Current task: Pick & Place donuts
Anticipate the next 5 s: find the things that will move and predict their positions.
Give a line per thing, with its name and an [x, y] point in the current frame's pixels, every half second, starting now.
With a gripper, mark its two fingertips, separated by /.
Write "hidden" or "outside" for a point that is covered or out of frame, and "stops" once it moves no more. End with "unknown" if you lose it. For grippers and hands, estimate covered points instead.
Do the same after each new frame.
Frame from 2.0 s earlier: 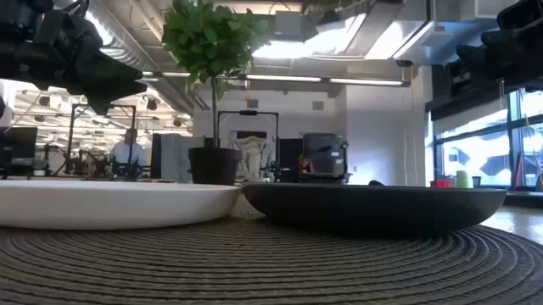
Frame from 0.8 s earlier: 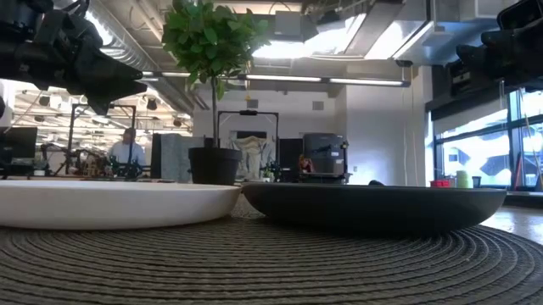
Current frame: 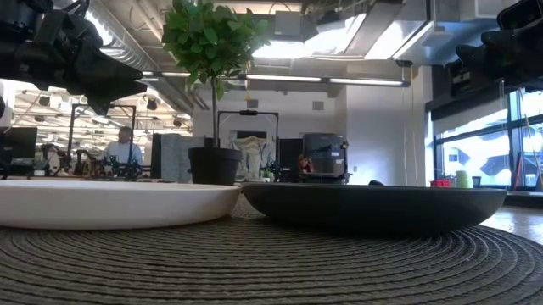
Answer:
robot's right gripper: [481, 38]/[458, 50] [481, 38]/[458, 50] [481, 38]/[458, 50] [481, 38]/[458, 49] [481, 38]/[458, 50] [473, 41]/[453, 53] [471, 46]/[450, 58] [434, 75]/[424, 83] [435, 73]/[422, 84] [439, 54]/[421, 67] [425, 53]/[415, 65]

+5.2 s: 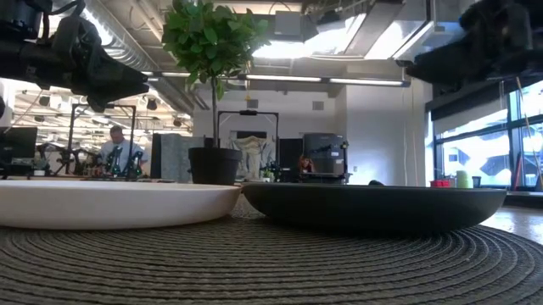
orange donut: hidden hidden hidden hidden hidden [378, 185] [369, 185] [359, 185] [350, 186] [343, 189] [343, 189]
robot's right gripper: [412, 64]/[404, 73] [387, 140]/[384, 142] [375, 186]/[374, 185] [380, 190]/[379, 190] [381, 191]/[381, 191] [368, 168]/[368, 168] [351, 119]/[351, 119] [354, 169]/[354, 169] [355, 173]/[352, 175] [381, 137]/[377, 138] [415, 148]/[417, 148]

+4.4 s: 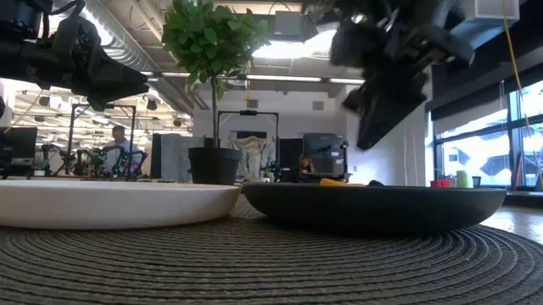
chocolate glazed donut: hidden hidden hidden hidden hidden hidden hidden [394, 138] [401, 134] [404, 176] [401, 193]
robot's right gripper: [365, 146]/[361, 147] [409, 142]/[410, 142] [418, 167]/[424, 166] [433, 184]/[442, 183] [434, 190]/[440, 189] [435, 196]/[441, 195] [424, 180]/[424, 180] [384, 125]/[384, 125] [397, 133]/[397, 134] [400, 185]/[399, 185] [396, 192]/[395, 192]

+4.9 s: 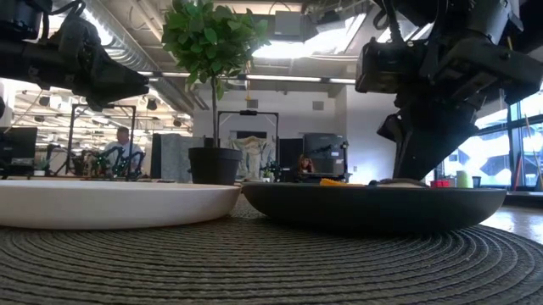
chocolate glazed donut: [401, 193] [401, 195] [401, 196] [399, 197] [396, 195] [392, 196] stops
robot's left gripper: [149, 90]/[148, 83] [149, 91]/[148, 83] [149, 90]/[148, 83] [149, 91]/[148, 83] [149, 91]/[148, 83] [149, 91]/[148, 83] [149, 87]/[149, 79] [151, 67]/[149, 57] [154, 120]/[159, 119] [156, 163]/[159, 167] [157, 179]/[160, 182]
robot's right gripper: [396, 192]/[396, 192] [395, 189]/[394, 190] [398, 199]/[395, 200] [394, 198]/[390, 199] [390, 196]/[387, 196] [391, 192]/[381, 195] [418, 146]/[405, 153] [444, 68]/[429, 80] [417, 42]/[407, 53] [408, 80]/[400, 88] [408, 88]/[400, 94]

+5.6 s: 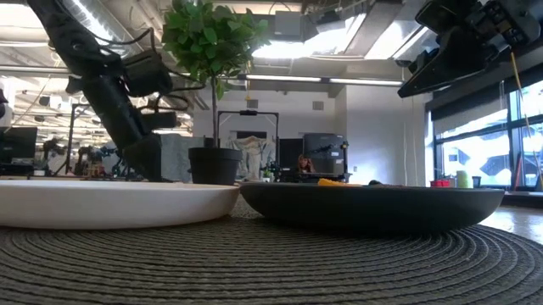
chocolate drizzled donut: [162, 186] [185, 160] [170, 126] [154, 164] [145, 170] [137, 176] [136, 178] [139, 179] [138, 183] stops
robot's left gripper: [163, 184]/[163, 184] [181, 145]/[181, 145] [158, 110]/[158, 110] [144, 147]/[144, 147] [135, 153]/[133, 154] [127, 166]/[125, 167] [133, 164]/[129, 166] [136, 162]/[128, 167] [133, 158]/[120, 165] [63, 108]/[46, 88] outside

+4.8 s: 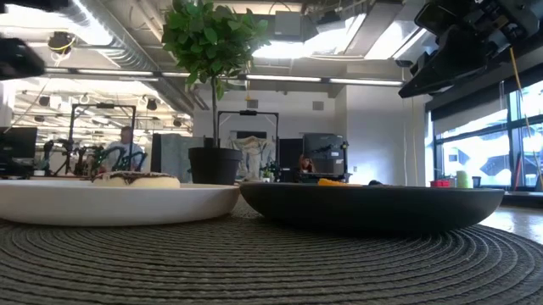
white frosted donut: hidden hidden hidden hidden hidden hidden [7, 75] [41, 126] [75, 177] [66, 181] [62, 182]
robot's left gripper: outside outside outside outside outside outside [31, 78]/[30, 77] [121, 137]/[122, 136] [111, 168]/[111, 168] [105, 174]/[106, 171] [97, 175]/[99, 168]
robot's right gripper: [408, 87]/[400, 94] [408, 86]/[399, 93] [406, 84]/[399, 92] [401, 76]/[394, 85] [402, 77]/[394, 85] stops

